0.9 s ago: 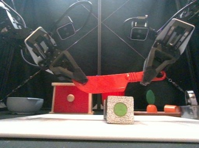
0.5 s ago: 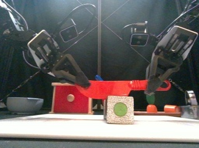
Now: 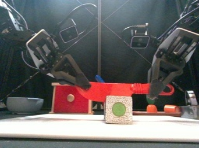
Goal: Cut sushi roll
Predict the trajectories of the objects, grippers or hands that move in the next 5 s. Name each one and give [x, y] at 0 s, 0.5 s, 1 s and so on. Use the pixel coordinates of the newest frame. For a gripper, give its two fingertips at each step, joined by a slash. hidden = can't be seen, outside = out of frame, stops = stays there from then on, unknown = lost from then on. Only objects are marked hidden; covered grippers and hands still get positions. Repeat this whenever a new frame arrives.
red plastic knife: [122, 91] [123, 108] [123, 94] [123, 84] [124, 94] [126, 103] [126, 101] [127, 85] [128, 84] [127, 95] [128, 108]
toy sushi roll with green centre: [118, 110] [117, 110] [117, 110] [117, 110] [117, 110] [117, 111] [116, 111] [116, 110] [116, 111] [113, 110] [113, 111]
left gripper: [89, 88]/[87, 87] [89, 105]/[87, 104] [91, 91]/[89, 91] [92, 82]/[91, 82] [91, 92]/[90, 91] [90, 102]/[89, 100] [91, 100]/[89, 99] [92, 84]/[90, 83] [91, 83]/[89, 82] [90, 95]/[88, 94] [87, 108]/[85, 107]
right gripper: [152, 99]/[149, 97] [154, 114]/[151, 112] [154, 100]/[151, 99] [154, 91]/[151, 90] [158, 101]/[154, 100] [161, 112]/[158, 110] [163, 111]/[159, 109] [161, 94]/[158, 93] [165, 93]/[161, 92] [167, 105]/[163, 103] [169, 119]/[164, 117]

